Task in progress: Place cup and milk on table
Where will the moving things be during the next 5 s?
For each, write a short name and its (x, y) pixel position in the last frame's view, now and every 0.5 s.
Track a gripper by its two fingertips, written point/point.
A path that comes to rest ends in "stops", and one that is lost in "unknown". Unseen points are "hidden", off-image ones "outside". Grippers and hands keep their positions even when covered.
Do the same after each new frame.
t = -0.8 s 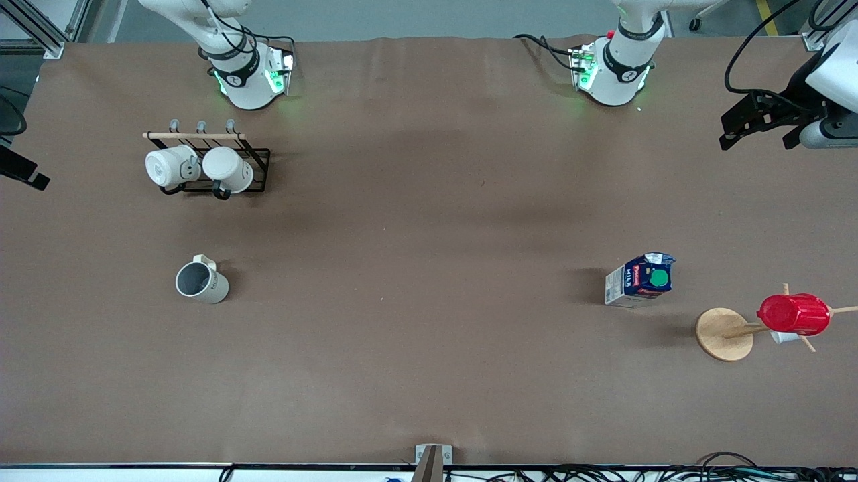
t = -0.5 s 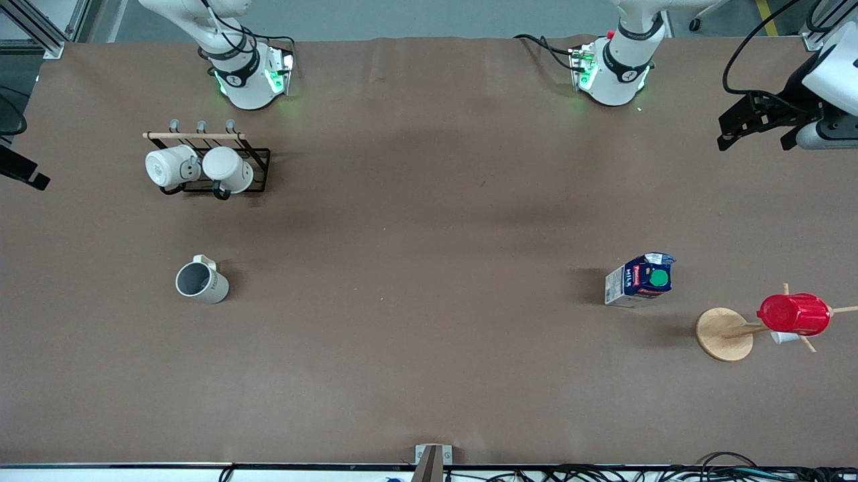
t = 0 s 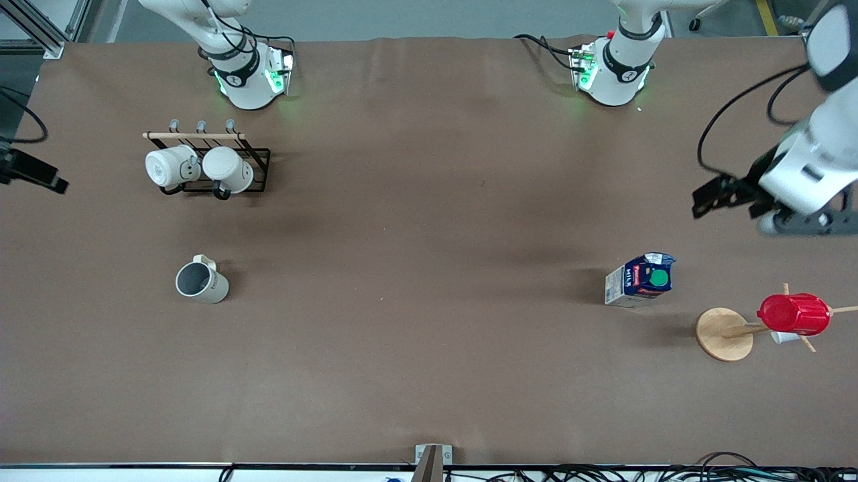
gray mug: (202, 280) (202, 280) (202, 280) (202, 280) (205, 282) (243, 293) (334, 295) (402, 291) (426, 281) stops
blue and white milk carton: (638, 280) (638, 280) (638, 280) (638, 280) (641, 281) (634, 283) (609, 283) (558, 280) (509, 277) (482, 283) (470, 285)
robot's left gripper: (695, 217)/(746, 217) (652, 270)/(696, 271) (640, 275)/(681, 277) (638, 274)/(669, 276) (643, 274)/(661, 275) (644, 274)/(662, 276) (611, 272)/(629, 272) (560, 270)/(576, 268) (505, 268)/(520, 264) (480, 272)/(495, 268) (470, 275)/(484, 271)
robot's right gripper: (15, 181)/(66, 190) (110, 250)/(151, 251) (158, 285)/(196, 280) (169, 287)/(202, 282) (186, 287)/(190, 287) (196, 299)/(198, 299) (318, 298)/(320, 298) (386, 294)/(388, 294) (412, 280)/(414, 280) (406, 282)/(422, 282) (373, 281)/(413, 284)

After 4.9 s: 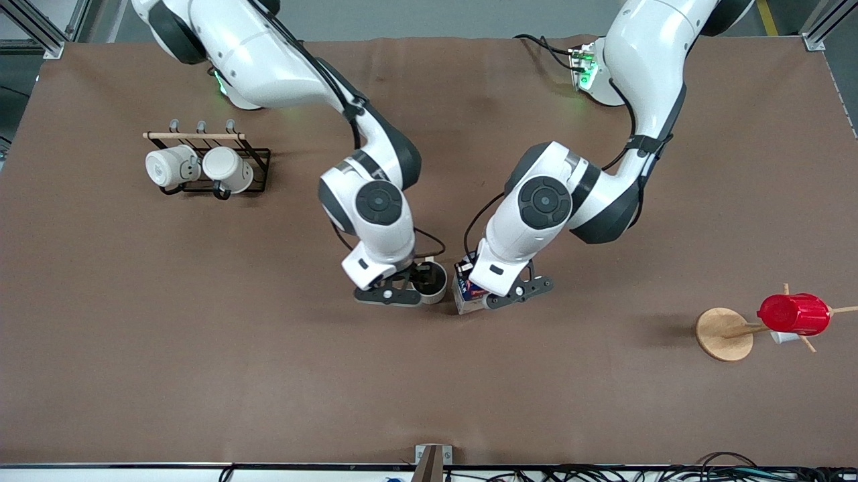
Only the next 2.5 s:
robot's left gripper: (471, 275)/(485, 271) (464, 275)/(479, 270) (468, 285)/(507, 272) (569, 266)/(619, 255) (684, 209)/(744, 205) (729, 156)/(787, 158)
robot's right gripper: (381, 282)/(420, 284) (260, 266)/(303, 280) (85, 223)/(132, 242) (0, 177)/(52, 189) (4, 183)/(59, 193) (8, 184)/(62, 193)

